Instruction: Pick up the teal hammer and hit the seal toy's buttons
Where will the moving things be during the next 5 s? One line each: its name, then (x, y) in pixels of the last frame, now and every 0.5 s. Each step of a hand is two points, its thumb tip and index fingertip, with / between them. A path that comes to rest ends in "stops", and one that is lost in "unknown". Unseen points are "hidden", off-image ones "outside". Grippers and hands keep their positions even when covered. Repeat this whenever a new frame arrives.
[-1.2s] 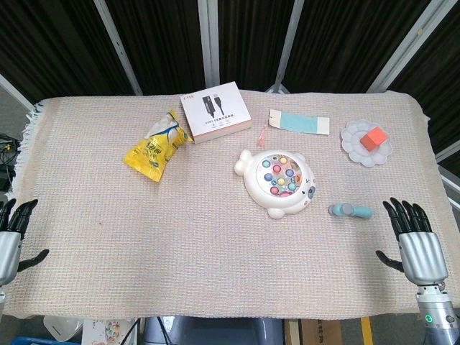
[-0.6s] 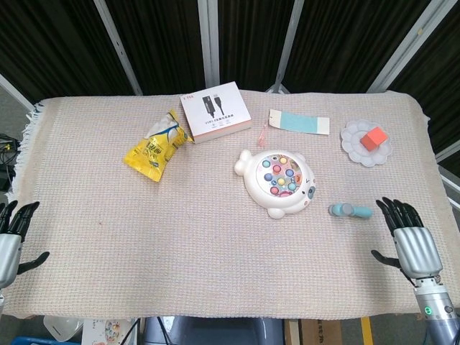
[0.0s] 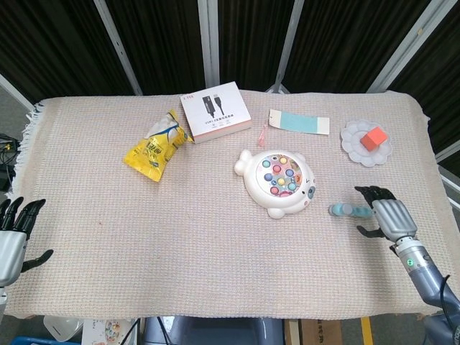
teal toy hammer: (349, 211) (349, 211) (349, 211) (349, 211) (349, 210) (349, 209) (345, 206) (324, 197) (301, 183) (299, 177) (300, 181)
left robot hand: (52, 251)/(45, 201) (55, 249)/(50, 199) (56, 249)/(52, 199) (57, 249)/(53, 199) (58, 249)/(54, 198) (59, 249)/(55, 198) (60, 248)/(55, 198) (61, 247)/(57, 197) stops
right robot hand: (358, 227)/(355, 188) (351, 220)/(345, 197) (348, 218)/(342, 200) (346, 215)/(339, 201) (346, 215)/(340, 202) (345, 213)/(339, 201) (340, 210)/(334, 197) (319, 201)/(312, 187) (298, 187)/(289, 173) (297, 180)/(289, 166) (299, 184)/(291, 170)

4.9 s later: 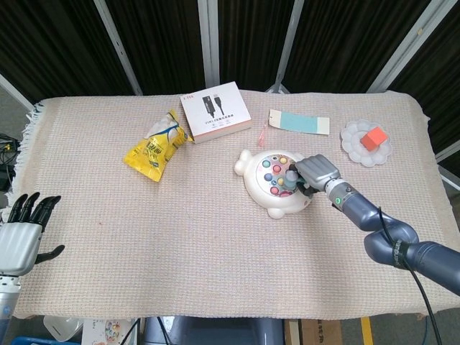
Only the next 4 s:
teal toy hammer: (300, 180) (301, 181) (302, 180) (308, 182) (333, 188) (345, 196) (347, 199) stops
right robot hand: (299, 183)/(290, 170) (300, 184)/(292, 170) (302, 183)/(293, 169) (308, 185)/(299, 171) (330, 192)/(324, 178) (342, 199)/(336, 186) (347, 201)/(336, 188) (347, 204)/(336, 182) (347, 204)/(335, 177)

